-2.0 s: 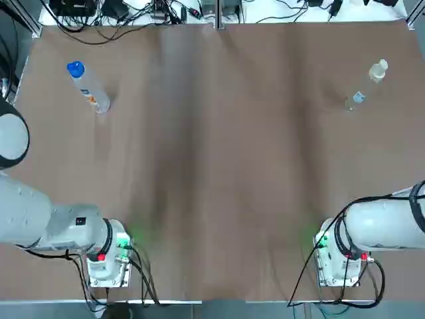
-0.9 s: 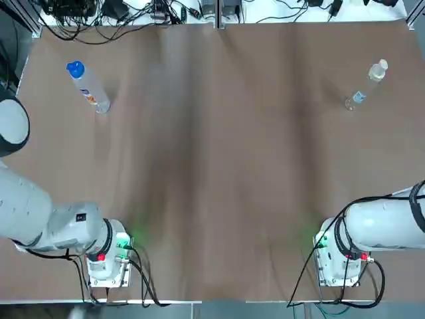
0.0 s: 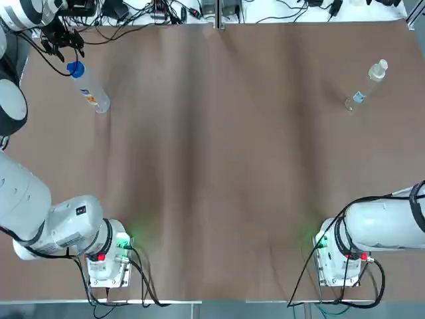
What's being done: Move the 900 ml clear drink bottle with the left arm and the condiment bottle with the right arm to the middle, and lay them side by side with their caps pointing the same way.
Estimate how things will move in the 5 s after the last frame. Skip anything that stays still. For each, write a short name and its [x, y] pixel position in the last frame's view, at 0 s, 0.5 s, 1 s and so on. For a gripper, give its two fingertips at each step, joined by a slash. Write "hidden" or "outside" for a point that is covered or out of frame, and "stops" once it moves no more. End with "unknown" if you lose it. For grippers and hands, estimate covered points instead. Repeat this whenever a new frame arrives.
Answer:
clear drink bottle with blue cap: [89, 88] [89, 88] [89, 88] [89, 88] [89, 88] [89, 88] [89, 88] [89, 88] [88, 87] [98, 78] [118, 78]
clear condiment bottle with white cap: [366, 86] [366, 86] [366, 86] [366, 86] [366, 86] [366, 86] [366, 86] [366, 86] [365, 86] [356, 83] [332, 76]
left gripper: [64, 61]/[84, 56] [64, 62]/[84, 57] [57, 61]/[78, 59] [54, 64]/[74, 62] [62, 64]/[82, 62] [65, 66]/[83, 65] [67, 69]/[84, 68] [69, 70]/[85, 70] [68, 68]/[84, 69] [77, 59]/[94, 57] [99, 58]/[116, 54]
right gripper: [369, 5]/[396, 6] [381, 11]/[407, 16] [386, 24]/[412, 31] [387, 42]/[411, 50] [379, 53]/[402, 60] [378, 57]/[397, 63] [376, 62]/[393, 66] [375, 66]/[389, 69] [376, 67]/[387, 69] [367, 61]/[377, 63] [339, 53]/[348, 57]

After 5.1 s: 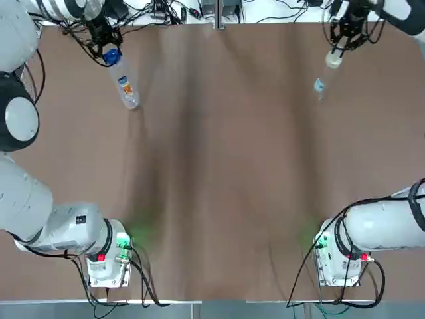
clear drink bottle with blue cap: [122, 79] [139, 74] [155, 70] [165, 75] [170, 80] [169, 77] stops
clear condiment bottle with white cap: [327, 75] [288, 81] [256, 89] [238, 97] [230, 103] [230, 94] [230, 89] [232, 87] stops
left gripper: [104, 58]/[121, 54] [122, 57]/[137, 51] [140, 56]/[151, 48] [153, 62]/[162, 52] [159, 67]/[168, 57] [157, 65]/[167, 55] [156, 66]/[166, 54] [154, 63]/[165, 48] [147, 61]/[158, 44] [132, 53]/[149, 39] [130, 38]/[152, 30]
right gripper: [333, 52]/[341, 56] [290, 57]/[298, 62] [256, 65]/[263, 73] [237, 73]/[242, 82] [228, 79]/[232, 88] [228, 68]/[232, 78] [228, 66]/[232, 76] [230, 64]/[234, 74] [228, 61]/[235, 74] [227, 57]/[237, 73] [227, 53]/[241, 71]

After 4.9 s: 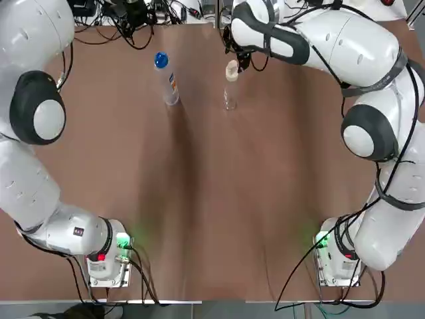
left gripper: [128, 38]/[150, 27] [139, 40]/[160, 39] [139, 39]/[157, 47] [143, 44]/[160, 53] [150, 47]/[165, 58] [157, 53]/[169, 64] [157, 55]/[168, 66] [156, 57]/[167, 67] [155, 58]/[165, 68] [154, 55]/[166, 62] [152, 52]/[166, 56]
right gripper: [226, 53]/[240, 72] [228, 53]/[246, 68] [229, 56]/[250, 63] [227, 60]/[248, 58] [227, 67]/[243, 56] [232, 70]/[237, 57] [236, 71]/[236, 58] [236, 71]/[234, 59] [235, 71]/[233, 60] [235, 74]/[232, 62] [234, 76]/[232, 63]

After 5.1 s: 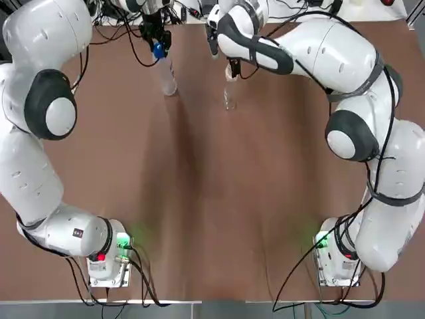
clear drink bottle with blue cap: [165, 70] [164, 71] [162, 69] [164, 58] [167, 60] [167, 63] stops
clear condiment bottle with white cap: [231, 86] [231, 86] [232, 86] [232, 88] [232, 88] [231, 86] [230, 84] [227, 82] [220, 80] [218, 76] [220, 74]
left gripper: [152, 51]/[166, 54] [153, 52]/[169, 53] [149, 50]/[165, 47] [152, 44]/[165, 35] [157, 47]/[167, 37] [159, 50]/[167, 39] [159, 52]/[167, 39] [157, 50]/[166, 35] [153, 47]/[164, 31] [136, 32]/[150, 17] [119, 25]/[135, 10]
right gripper: [234, 76]/[232, 64] [233, 78]/[232, 65] [232, 76]/[233, 64] [231, 76]/[234, 65] [229, 76]/[235, 65] [227, 72]/[235, 63] [226, 70]/[235, 61] [222, 66]/[231, 58] [216, 64]/[226, 56] [214, 60]/[224, 53] [217, 57]/[226, 50]

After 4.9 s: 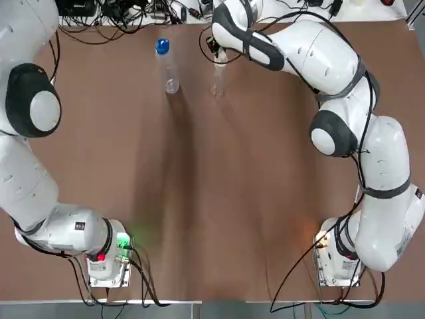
left gripper: [124, 27]/[139, 11] [106, 19]/[124, 8] outside outside outside outside outside outside outside outside outside
right gripper: [216, 56]/[226, 50] [218, 59]/[228, 51] [220, 59]/[229, 52] [219, 57]/[228, 50] [218, 57]/[228, 50] [217, 55]/[227, 49] [213, 53]/[229, 45] [231, 33]/[251, 25] outside outside outside

